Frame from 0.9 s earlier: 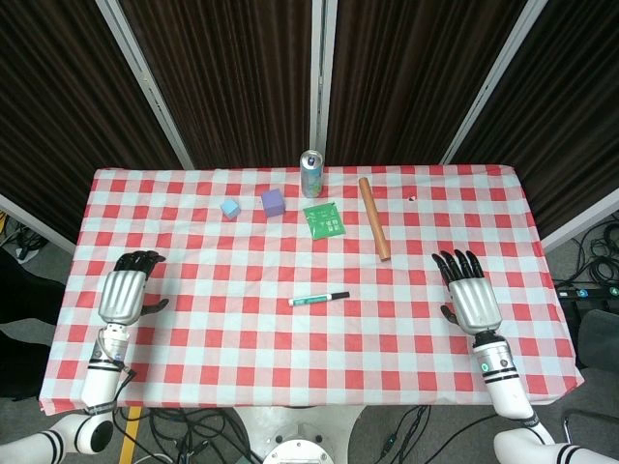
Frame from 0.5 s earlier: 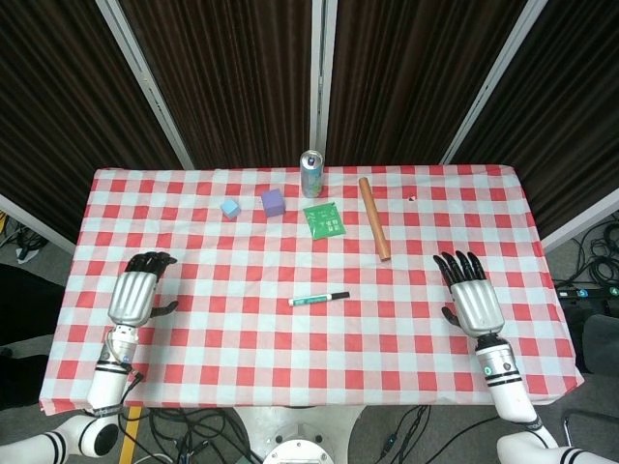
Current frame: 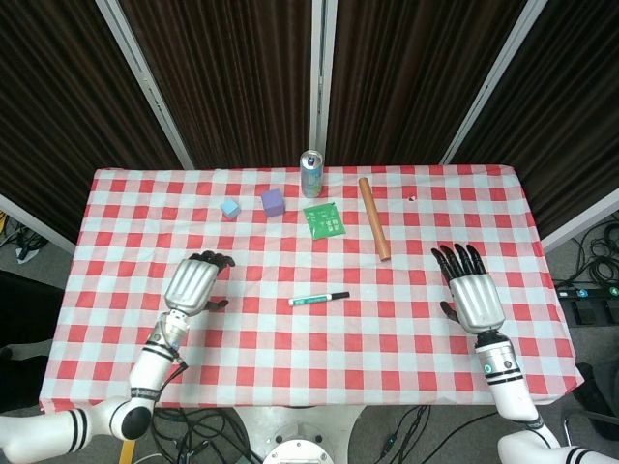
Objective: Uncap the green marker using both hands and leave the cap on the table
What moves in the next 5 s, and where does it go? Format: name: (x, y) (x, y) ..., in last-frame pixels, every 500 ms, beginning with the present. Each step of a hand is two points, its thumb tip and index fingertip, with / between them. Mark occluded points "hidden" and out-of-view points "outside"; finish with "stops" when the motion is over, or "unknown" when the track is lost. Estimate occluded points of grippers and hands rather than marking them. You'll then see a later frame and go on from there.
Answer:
green marker: (315, 299) (315, 299) (315, 299) (315, 299) (314, 298) (318, 295) (334, 290) (344, 286) stops
black marker cap: (340, 295) (340, 295) (340, 295) (340, 296) (339, 296) (344, 292) (360, 286) (371, 283) stops
left robot hand: (227, 302)/(233, 265) (297, 314)/(301, 287) (303, 309)/(306, 287) (301, 305)/(302, 290) (299, 303)/(300, 290) (303, 301)/(304, 288) (317, 297)/(318, 283) (328, 293)/(329, 280) (324, 291)/(325, 276) stops
right robot hand: (442, 302)/(432, 249) (453, 298)/(446, 244) (455, 299)/(450, 244) (455, 300)/(449, 246) (455, 301)/(449, 248) (451, 300)/(444, 247) (428, 297)/(418, 254) (391, 291)/(380, 269) (368, 284)/(362, 273) stops

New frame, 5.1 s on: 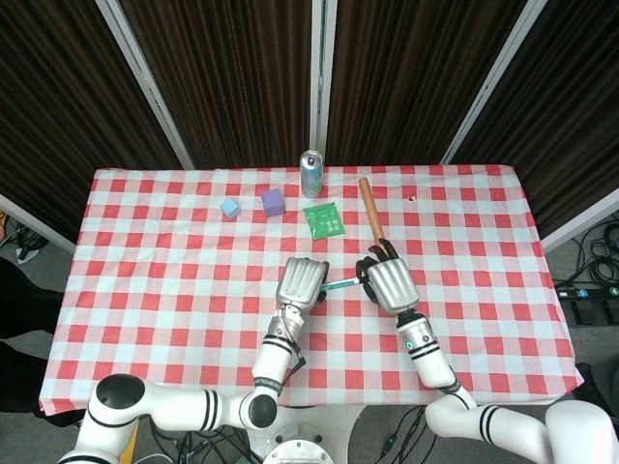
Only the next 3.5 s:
green marker: (340, 284) (339, 282) (326, 281) (316, 284) (310, 285) (310, 288) (307, 292) (306, 293)
black marker cap: (368, 279) (368, 278) (376, 273) (386, 281) (385, 288) stops
left robot hand: (325, 292)/(324, 277) (323, 291)/(323, 276) (311, 289)/(310, 276) (301, 291)/(300, 279) (295, 293)/(294, 280) (295, 296)/(295, 283) (290, 296)/(294, 269) (237, 281)/(239, 246)
right robot hand: (365, 283)/(360, 276) (364, 282)/(359, 275) (374, 277)/(373, 268) (383, 285)/(381, 275) (385, 293)/(378, 278) (412, 285)/(403, 258) (430, 282)/(424, 249) (458, 289)/(454, 249)

